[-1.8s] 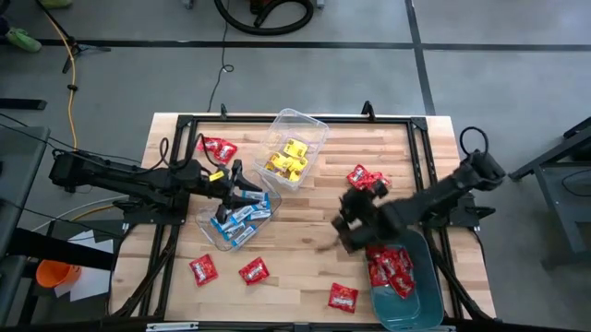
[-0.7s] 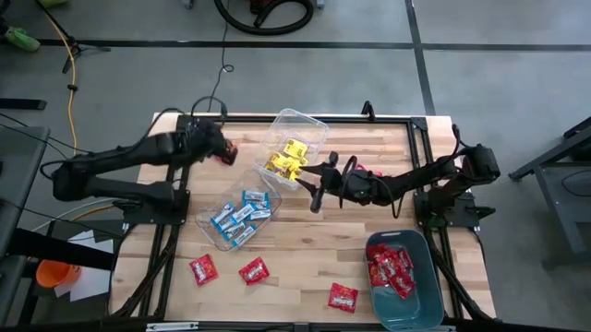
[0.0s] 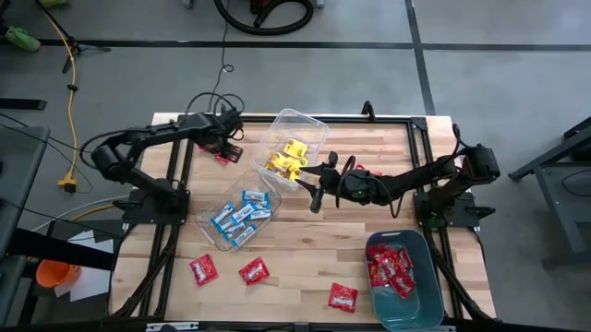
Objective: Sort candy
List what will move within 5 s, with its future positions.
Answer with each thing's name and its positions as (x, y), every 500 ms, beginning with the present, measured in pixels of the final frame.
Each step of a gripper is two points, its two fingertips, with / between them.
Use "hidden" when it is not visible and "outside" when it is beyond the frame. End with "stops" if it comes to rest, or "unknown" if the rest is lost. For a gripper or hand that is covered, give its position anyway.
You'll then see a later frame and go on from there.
red candy packet: (222, 152) (220, 151) (217, 149) (219, 149) (247, 181) (270, 201) (282, 206) (287, 206) (291, 207) (294, 206) (330, 231)
robot's left gripper: (216, 148)/(223, 152) (222, 148)/(229, 151) (219, 151)/(224, 154) (225, 137)/(225, 137) (251, 170)/(251, 170) (276, 204)/(276, 204) (283, 207)/(283, 207) (287, 208)/(287, 208) (293, 205)/(293, 205) (282, 192)/(281, 201) (259, 196)/(258, 206)
robot's right gripper: (295, 179)/(299, 169) (296, 180)/(300, 170) (296, 181)/(300, 171) (295, 183)/(299, 173) (293, 207)/(294, 195) (294, 214)/(295, 196) (294, 217)/(295, 198) (294, 217)/(295, 198) (294, 212)/(294, 204) (295, 204)/(295, 203) (327, 222)/(326, 222)

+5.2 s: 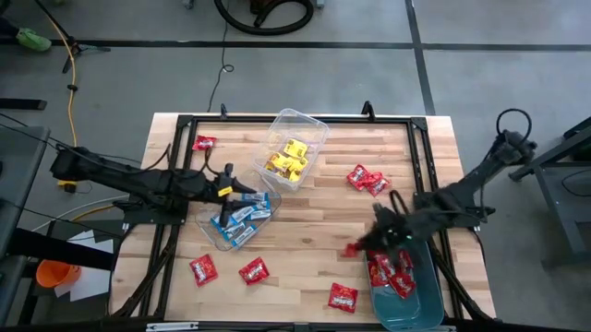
red candy packet: (353, 249) (392, 288) (393, 277) (393, 271) (395, 263) stops
red candy packet: (360, 177) (360, 177) (360, 177) (360, 177) (360, 177) hidden (360, 177) (360, 177) (360, 178) (359, 181) (365, 212)
robot's left gripper: (257, 194)/(256, 203) (252, 186)/(251, 197) (251, 185)/(250, 195) (251, 186)/(250, 196) (251, 186)/(250, 196) (251, 186)/(250, 196) (251, 189)/(250, 199) (251, 183)/(250, 194) stops
robot's right gripper: (353, 244)/(353, 243) (388, 285)/(389, 285) (386, 270)/(386, 269) (394, 270)/(402, 261) (354, 239)/(361, 226) (352, 162)/(364, 153) (370, 169)/(381, 161) (353, 169)/(364, 165) (353, 168)/(364, 166) (355, 171)/(358, 170) (346, 179)/(346, 179)

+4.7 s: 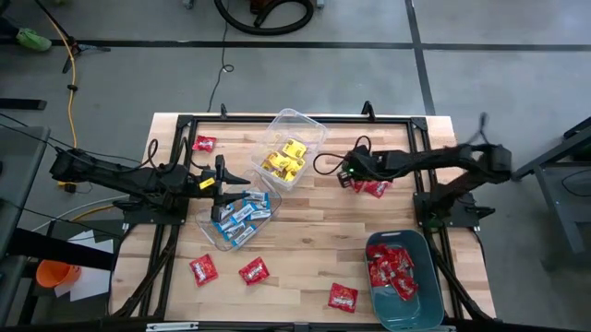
red candy packet: (358, 183) (369, 231) (377, 261) (382, 276) (384, 279) stops
robot's left gripper: (251, 184)/(250, 194) (251, 184)/(250, 194) (251, 184)/(250, 194) (251, 184)/(250, 194) (251, 184)/(250, 194) (250, 183)/(250, 194) (247, 170)/(249, 180) (225, 133)/(231, 137) (210, 133)/(216, 136) (205, 141)/(211, 143) (206, 143)/(212, 145)
robot's right gripper: (353, 170)/(354, 170) (352, 215)/(352, 215) (380, 273)/(380, 273) (379, 271)/(379, 271) (376, 267)/(376, 267) (378, 268)/(382, 265) (354, 193)/(358, 188) (331, 152)/(337, 147) (305, 144)/(310, 139) stops

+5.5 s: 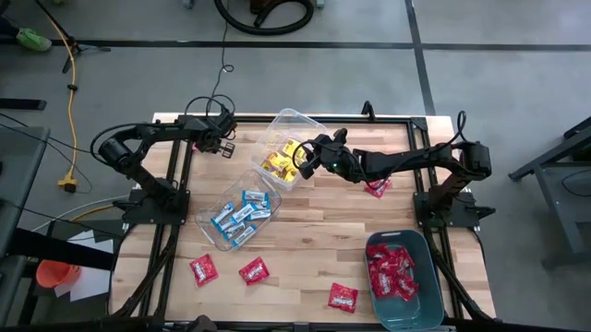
red candy packet: (204, 144) (215, 132) (250, 152) (288, 191) (300, 208) (297, 212) (296, 214) (300, 212) (318, 213) (365, 240) (388, 281)
robot's left gripper: (208, 144)/(209, 145) (213, 133)/(213, 133) (245, 149)/(245, 149) (284, 204)/(284, 204) (296, 215)/(296, 215) (289, 218)/(289, 218) (289, 220)/(289, 220) (290, 215)/(289, 217) (276, 187)/(276, 196) stops
robot's right gripper: (302, 146)/(307, 141) (303, 146)/(308, 140) (311, 172)/(315, 164) (341, 199)/(342, 189) (324, 211)/(325, 202) (307, 222)/(308, 203) (299, 218)/(298, 200) (298, 213)/(298, 211) (319, 210)/(319, 210) (368, 228)/(368, 228) (400, 264)/(403, 261)

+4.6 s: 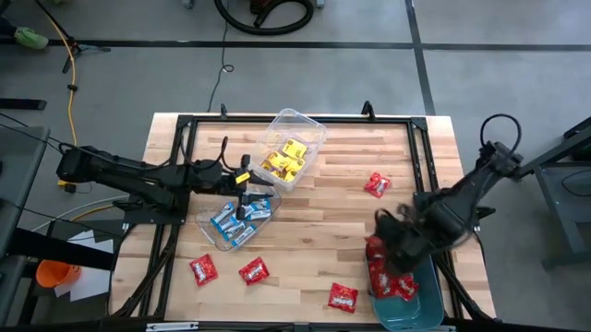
red candy packet: (376, 246) (392, 290) (393, 308) stops
red candy packet: (377, 184) (377, 184) (377, 184) (377, 184) (377, 184) (377, 184) (377, 184) (377, 184) (377, 184) (377, 183) (364, 202)
robot's left gripper: (274, 186)/(273, 195) (274, 185)/(274, 194) (274, 189)/(273, 197) (268, 180)/(267, 188) (266, 186)/(265, 195) (262, 186)/(260, 194) (258, 182)/(255, 187) (264, 178)/(263, 183) (268, 168)/(267, 172) (267, 162)/(267, 164) (259, 140)/(257, 144)
robot's right gripper: (380, 239)/(380, 239) (400, 267)/(406, 262) (383, 265)/(392, 253) (355, 218)/(365, 206) (348, 185)/(359, 174) (334, 184)/(345, 172) (324, 192)/(336, 185) (359, 174)/(374, 172) (373, 184)/(386, 187) (374, 182)/(385, 184) (357, 186)/(358, 185)

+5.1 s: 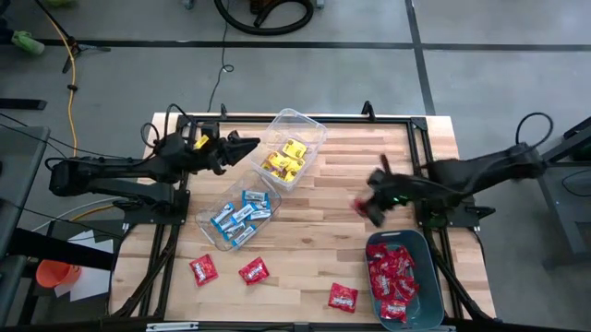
red candy packet: (361, 207) (399, 276) (402, 290) (395, 290) stops
red candy packet: (343, 297) (343, 297) (343, 297) (343, 297) (343, 297) (343, 297) (343, 297) hidden hidden hidden (394, 279)
robot's left gripper: (260, 140)/(258, 144) (264, 146)/(263, 150) (265, 154)/(263, 157) (256, 205)/(251, 209) (256, 220)/(253, 227) (258, 215)/(255, 223) stops
robot's right gripper: (358, 201)/(358, 201) (397, 272)/(398, 269) (395, 286)/(398, 276) (331, 271)/(331, 261) (333, 302)/(335, 286) (340, 297)/(342, 282) (342, 294)/(342, 292) (331, 283)/(331, 283) (322, 255)/(322, 255) (367, 244)/(367, 244) (410, 278)/(410, 278)

